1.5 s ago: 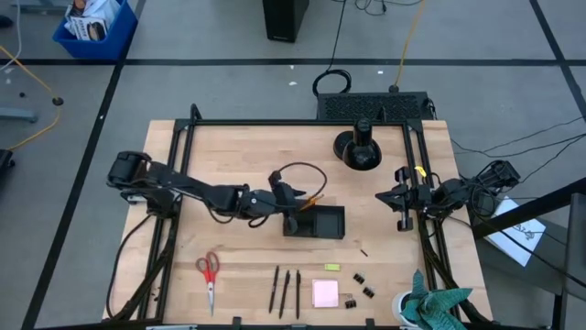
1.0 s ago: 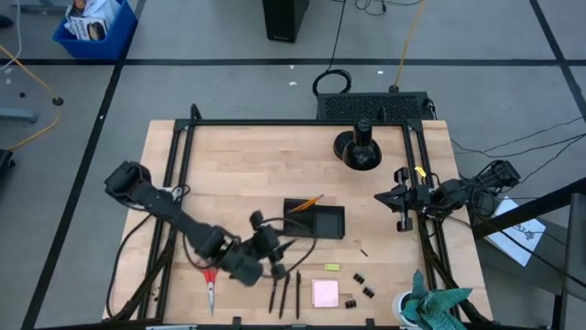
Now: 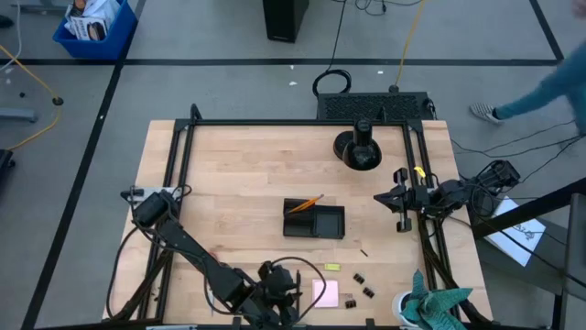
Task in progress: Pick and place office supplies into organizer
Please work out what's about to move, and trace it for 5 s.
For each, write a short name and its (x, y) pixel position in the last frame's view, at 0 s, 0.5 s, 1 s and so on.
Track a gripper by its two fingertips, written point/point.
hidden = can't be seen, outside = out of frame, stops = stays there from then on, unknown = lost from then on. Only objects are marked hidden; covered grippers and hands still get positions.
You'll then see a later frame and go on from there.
black pen: hidden hidden hidden (274, 288) (272, 286) (269, 283) hidden (277, 235) (301, 208) (305, 200) (303, 201)
robot's left gripper: (299, 286)/(303, 294) (283, 282)/(284, 283) (281, 274)/(288, 281) (273, 275)/(281, 283) (275, 276)/(276, 277) (278, 270)/(279, 271) (287, 241)/(287, 242) (306, 205)/(306, 205) (331, 184)/(331, 185) (320, 185)/(320, 185) (310, 195)/(310, 196)

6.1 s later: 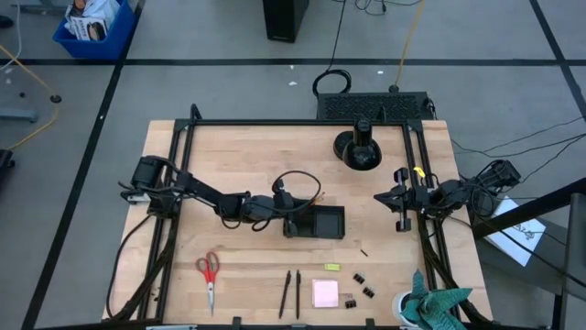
black pen: (285, 294) (285, 294) (285, 294) (285, 294) (285, 294) (279, 294) (269, 293) (263, 287) hidden hidden (268, 250)
robot's left gripper: (309, 202)/(310, 206) (310, 199)/(312, 208) (301, 237)/(304, 244) (289, 278)/(294, 284) (286, 276)/(291, 282) (282, 276)/(286, 282) (268, 274)/(271, 280) (267, 277)/(268, 280) (272, 277)/(272, 279) (285, 251)/(285, 253) (301, 209)/(301, 211)

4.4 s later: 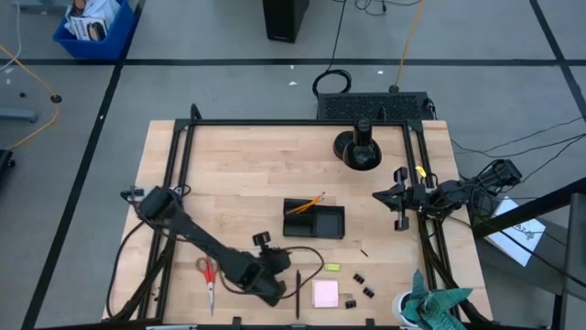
black pen: hidden (262, 260) (295, 206) (299, 201) (300, 203) hidden hidden hidden (300, 205) stops
robot's left gripper: (284, 254)/(284, 256) (297, 218)/(297, 220) (316, 194)/(316, 196) (313, 192)/(313, 194) (314, 197)/(315, 199) (313, 201)/(314, 203) (313, 199)/(314, 204) (312, 194)/(316, 204) (310, 250)/(312, 257) (304, 278)/(305, 279) (298, 278)/(304, 284)

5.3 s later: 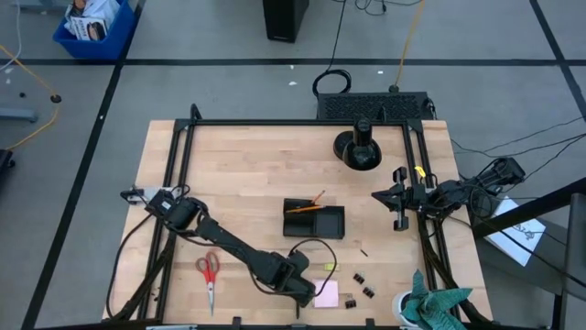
black pen: (298, 294) (298, 294) (289, 291) (281, 287) (276, 284) (276, 283) (275, 284) (275, 285) (276, 291) (283, 284) (288, 263)
robot's left gripper: (292, 275)/(302, 285) (294, 275)/(304, 286) (284, 274)/(290, 283) (279, 281)/(279, 283) (277, 278)/(279, 284) (280, 275)/(284, 285) (284, 274)/(289, 285) (289, 275)/(292, 284) (287, 283)/(288, 284) (298, 268)/(298, 268) (325, 235)/(325, 237)

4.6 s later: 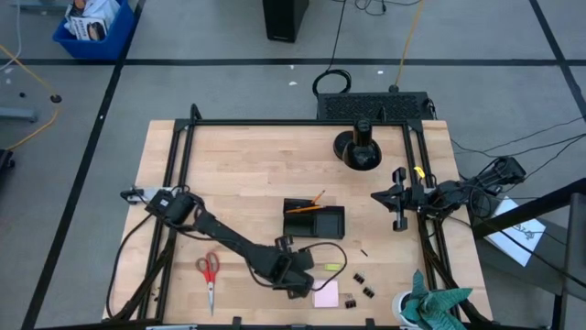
black pen: (285, 281) (288, 258) (301, 221) (298, 212) (295, 205) (298, 206) stops
robot's left gripper: (301, 262)/(302, 263) (329, 226)/(329, 227) (336, 203)/(336, 203) (322, 194)/(322, 195) (309, 199)/(309, 200) (311, 204)/(311, 204) (310, 203)/(311, 208) (309, 199)/(312, 209) (310, 192)/(314, 203) (243, 237)/(250, 243) (216, 270)/(221, 271)

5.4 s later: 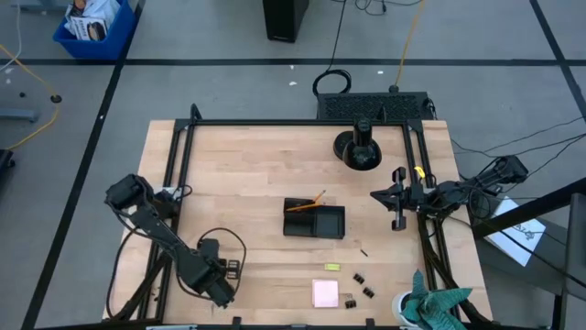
red-handled scissors: (209, 280) (210, 280) (211, 280) (220, 274) (231, 268) (248, 251) (268, 229) (290, 208) (312, 196) (317, 199) (317, 204)
robot's left gripper: (209, 266)/(218, 267) (204, 265)/(214, 266) (209, 264)/(218, 265) (221, 261)/(225, 263) (234, 259)/(238, 263) (252, 247)/(255, 252) (273, 233)/(277, 238) (304, 195)/(307, 201) (324, 191)/(325, 198) (329, 193)/(330, 200) (329, 200)/(329, 207)

